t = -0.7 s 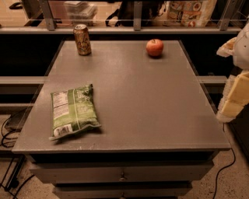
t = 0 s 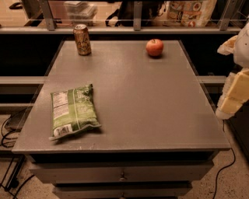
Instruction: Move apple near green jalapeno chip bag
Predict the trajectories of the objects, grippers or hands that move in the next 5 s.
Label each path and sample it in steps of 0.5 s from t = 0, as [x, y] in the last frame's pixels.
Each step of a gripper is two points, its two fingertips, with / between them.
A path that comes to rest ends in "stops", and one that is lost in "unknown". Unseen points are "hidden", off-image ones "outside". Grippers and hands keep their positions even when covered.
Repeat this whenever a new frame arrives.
robot gripper: [221, 115]/[219, 51] [208, 101]/[212, 43] [196, 87]/[205, 35] [186, 77]/[199, 30] [171, 69]/[188, 27] [159, 63]/[178, 29] [154, 61]/[173, 31] [152, 61]/[171, 34] [151, 60]/[168, 36] [145, 59]/[161, 41] [141, 57]/[156, 42]

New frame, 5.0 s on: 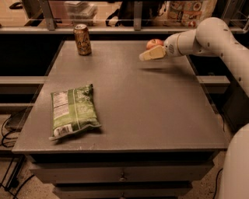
red apple: [155, 48] [155, 48] [151, 48] [145, 48] [139, 49] [134, 51] [130, 54] [119, 67] [111, 78] [106, 86] [102, 92]
robot gripper: [141, 57]/[156, 42] [140, 55]/[154, 42] [138, 54]/[149, 42] [134, 53]/[144, 42] [131, 52]/[139, 43] [126, 55]/[134, 45] [122, 58]/[130, 48] [112, 73]/[118, 60] [105, 87]/[110, 70] [99, 97]/[104, 78] [96, 102]/[101, 82]

